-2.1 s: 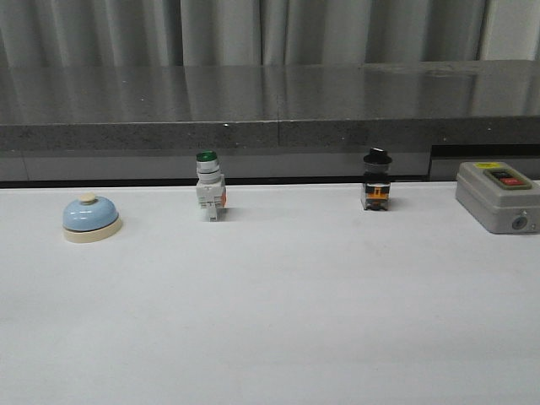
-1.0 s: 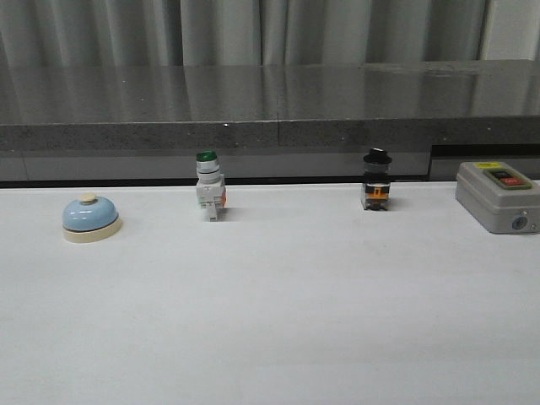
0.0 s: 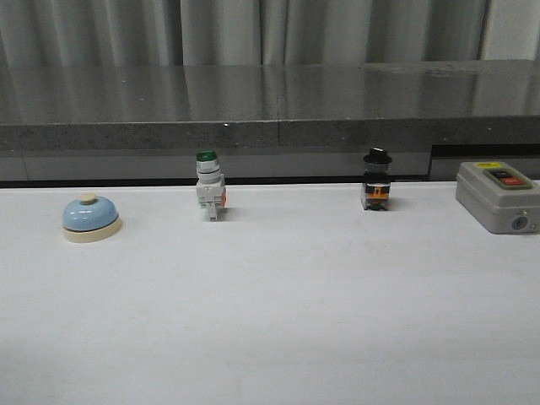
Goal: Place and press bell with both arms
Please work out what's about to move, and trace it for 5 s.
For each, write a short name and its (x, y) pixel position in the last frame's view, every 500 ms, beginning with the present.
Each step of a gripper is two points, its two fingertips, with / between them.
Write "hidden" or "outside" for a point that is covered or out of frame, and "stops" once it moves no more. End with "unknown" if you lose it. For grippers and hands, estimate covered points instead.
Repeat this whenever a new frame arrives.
blue bell with cream base: (91, 219) (91, 219) (91, 219) (91, 219) (91, 219) (89, 218) (91, 204) (145, 144) (267, 188) (276, 263) (279, 268)
robot's left gripper: outside outside outside/(43, 118) (52, 171)/(106, 172) (68, 202)/(119, 205) (77, 214)/(112, 217) (63, 193)/(98, 195) (113, 121)/(149, 122) (256, 177)/(294, 187) (270, 253)/(306, 269) (270, 255)/(314, 273)

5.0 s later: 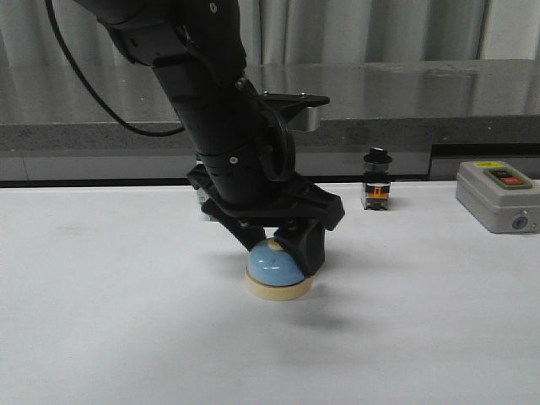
robot's left gripper: (270, 255)/(314, 273) (265, 238)/(322, 258) (178, 47)/(236, 41) outside outside outside outside outside outside outside outside

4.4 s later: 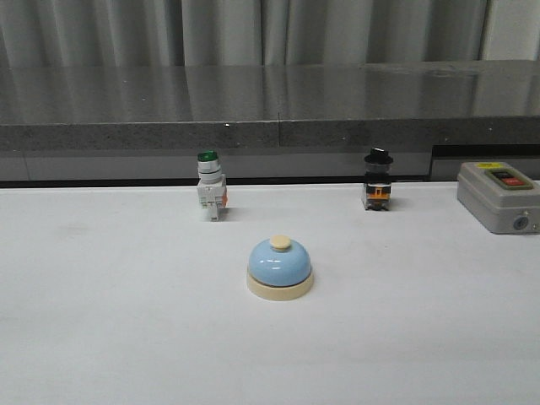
robot's right gripper: outside outside outside outside outside outside (482, 116)/(482, 116) (321, 153)/(321, 153) (286, 193)/(286, 193) (287, 226)/(288, 226) (289, 247)/(289, 247)

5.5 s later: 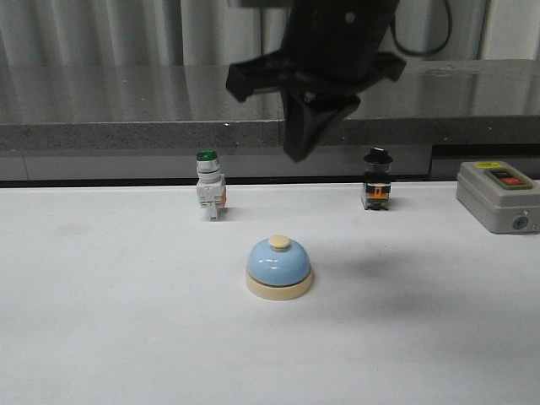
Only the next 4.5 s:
robot's right gripper: (295, 152)/(295, 152) (415, 19)/(415, 19) outside outside outside outside outside outside outside unknown

